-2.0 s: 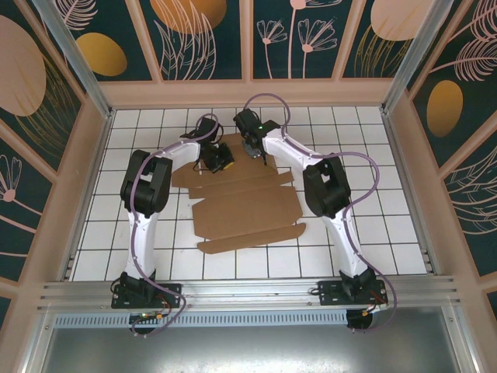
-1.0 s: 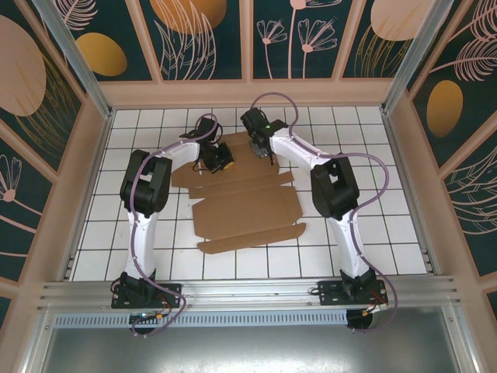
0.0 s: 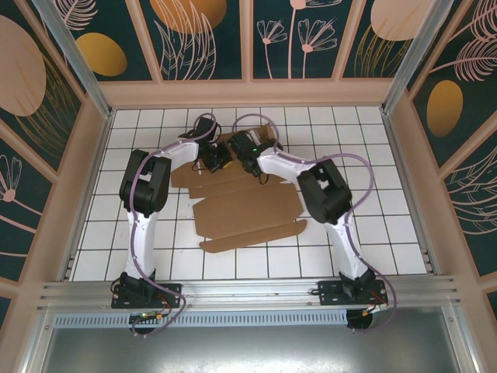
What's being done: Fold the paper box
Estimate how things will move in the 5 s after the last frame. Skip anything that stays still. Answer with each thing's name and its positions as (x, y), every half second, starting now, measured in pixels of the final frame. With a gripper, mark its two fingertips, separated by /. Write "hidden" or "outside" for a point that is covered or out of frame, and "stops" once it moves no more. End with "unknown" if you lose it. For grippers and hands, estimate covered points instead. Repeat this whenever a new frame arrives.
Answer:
robot's left gripper: (229, 163)/(229, 162) (229, 163)/(229, 162) (229, 163)/(229, 162) (229, 163)/(229, 162) (229, 162)/(229, 162) (231, 162)/(231, 162) (220, 143)/(223, 139) (181, 133)/(187, 125) (173, 124)/(183, 113) (176, 132)/(187, 122) (182, 146)/(190, 138)
robot's right gripper: (266, 156)/(278, 146) (292, 158)/(308, 160) (284, 175)/(298, 178) (276, 167)/(287, 171) (264, 174)/(275, 176) (270, 157)/(282, 158) (256, 143)/(270, 141) (238, 167)/(259, 159) stops

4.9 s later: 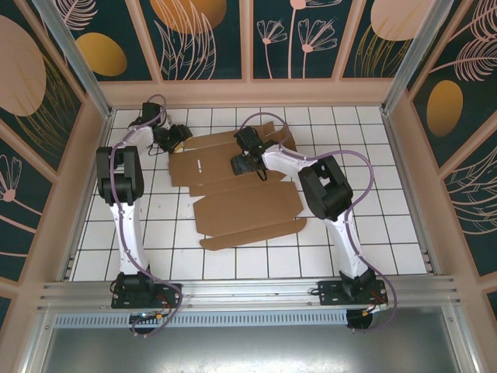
robot's left gripper: (182, 146)/(190, 138) (188, 143)/(192, 138) (196, 139)/(201, 134) (201, 138)/(206, 132) (156, 150)/(167, 138) (172, 170)/(179, 160) (183, 168)/(189, 160) (192, 155)/(195, 152) (206, 153)/(217, 145) (215, 153)/(228, 146) (213, 152)/(228, 145)

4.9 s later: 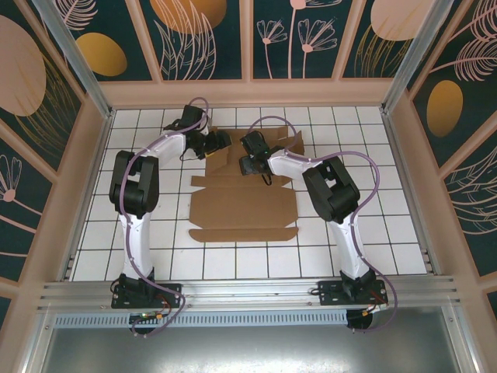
brown cardboard box blank: (247, 184) (248, 186) (247, 186) (247, 186) (247, 186) (247, 186) (247, 186) (247, 186) (248, 188) (248, 196) (248, 198)
robot's left gripper: (214, 152)/(229, 144) (198, 141)/(211, 137) (193, 145)/(194, 145) (202, 151)/(202, 151) (173, 151)/(194, 144) (188, 185)/(206, 174) (192, 185)/(207, 175) (201, 179)/(213, 170) (215, 181)/(228, 173) (212, 135)/(221, 131) (238, 175)/(238, 175)
robot's right gripper: (247, 168)/(261, 164) (248, 168)/(261, 165) (248, 169)/(259, 166) (250, 169)/(260, 166) (250, 169)/(261, 167) (250, 169)/(261, 167) (250, 169)/(261, 167) (251, 170)/(261, 167) (251, 170)/(262, 168) (253, 178)/(265, 177) (275, 132)/(293, 134)

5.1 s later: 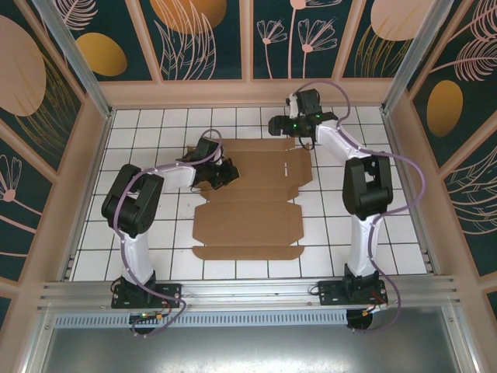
brown cardboard box blank: (248, 198) (247, 192) (243, 185) (232, 175) (231, 172) (233, 167) (234, 161) (233, 158) (226, 158) (227, 160) (228, 162)
robot's left gripper: (238, 176)/(238, 176) (240, 168)/(240, 168) (239, 160)/(239, 160) (244, 157)/(244, 157) (219, 158)/(220, 158) (218, 178)/(219, 178) (219, 178)/(219, 178) (219, 159)/(220, 158) (232, 110)/(238, 102) (237, 115)/(243, 106) (239, 115)/(244, 107)
robot's right gripper: (273, 128)/(292, 129) (273, 126)/(287, 125) (270, 161)/(272, 161) (262, 181)/(265, 180) (276, 122)/(292, 124) (274, 145)/(286, 147) (277, 153)/(280, 154) (273, 132)/(274, 132) (264, 124)/(265, 123) stops

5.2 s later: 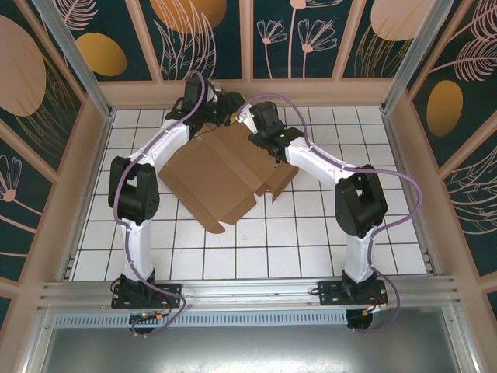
brown cardboard box blank: (228, 162) (228, 163) (228, 162) (224, 174) (227, 170) (229, 169) (230, 169) (229, 168) (230, 168) (232, 169) (235, 170)
robot's left gripper: (239, 112)/(245, 103) (239, 114)/(244, 106) (240, 110)/(240, 110) (234, 125)/(234, 125) (231, 122)/(231, 121) (221, 124)/(221, 124) (215, 133)/(215, 132) (211, 129)/(211, 129) stops
robot's right gripper: (261, 126)/(262, 125) (259, 126)/(260, 125) (257, 128)/(261, 123) (234, 136)/(240, 130) (235, 208)/(235, 207) (250, 197)/(250, 197) (266, 191)/(266, 191) (231, 198)/(242, 192) (233, 209)/(245, 203) (252, 207)/(264, 202) (262, 205)/(274, 200)

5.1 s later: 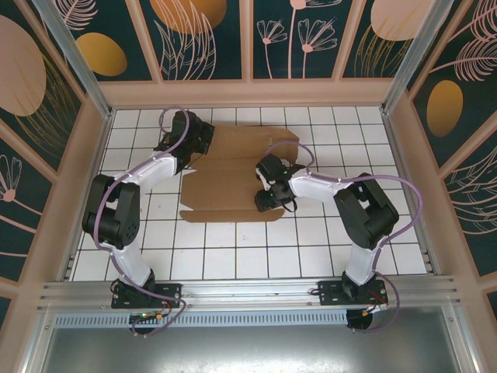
brown cardboard box blank: (235, 170) (228, 191) (226, 191) (229, 182) (234, 177) stops
robot's left gripper: (211, 130)/(211, 129) (211, 148)/(211, 148) (209, 139)/(209, 139) (206, 139)/(206, 138) (208, 141)/(208, 141) (210, 143)/(210, 143) (211, 140)/(211, 140) stops
robot's right gripper: (262, 205)/(275, 201) (263, 146)/(281, 146) (241, 188)/(245, 187) (255, 205)/(255, 205) (261, 191)/(262, 191) (254, 185)/(266, 180) (266, 121)/(285, 126) (258, 137)/(274, 144) (259, 140)/(264, 145) (265, 138)/(277, 147) (280, 175)/(280, 175)

